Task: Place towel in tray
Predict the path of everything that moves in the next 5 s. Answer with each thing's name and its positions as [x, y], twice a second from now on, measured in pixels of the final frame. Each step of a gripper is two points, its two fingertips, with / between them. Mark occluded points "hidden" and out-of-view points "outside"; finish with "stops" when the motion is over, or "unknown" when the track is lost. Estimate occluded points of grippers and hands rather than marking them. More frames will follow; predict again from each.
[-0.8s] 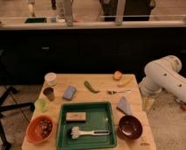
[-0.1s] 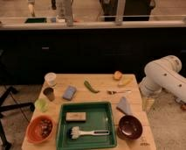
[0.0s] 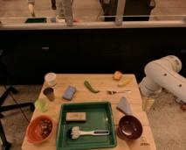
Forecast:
robot's right gripper: [144, 109]/[138, 88] [144, 109]/[138, 88] [144, 109]/[138, 88] [144, 109]/[138, 88] [141, 108]/[138, 87] [125, 105]/[130, 88] [124, 104]/[129, 88] [124, 105]/[131, 90] [125, 109]/[129, 94] [125, 111]/[127, 96] [122, 112]/[125, 97]

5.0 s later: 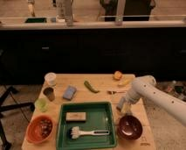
folded gray towel: [124, 106] [124, 107] [125, 107] [125, 107] [121, 105] [117, 103] [114, 102] [112, 103] [104, 106] [99, 113] [99, 115]
robot's right gripper: [122, 112]/[125, 97] [120, 113]/[123, 100] [121, 109]/[122, 105] [122, 107]/[122, 106] [122, 103]/[122, 102] [118, 97]/[118, 95] [108, 102]/[108, 101] [107, 102]/[107, 101] [98, 107]/[97, 106] [93, 113]/[92, 112] [92, 117]/[92, 115]

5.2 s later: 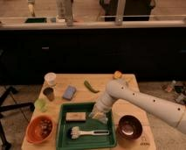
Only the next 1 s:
robot's right gripper: [93, 118]/[92, 114] [94, 124]/[91, 109] [94, 126]/[91, 107]

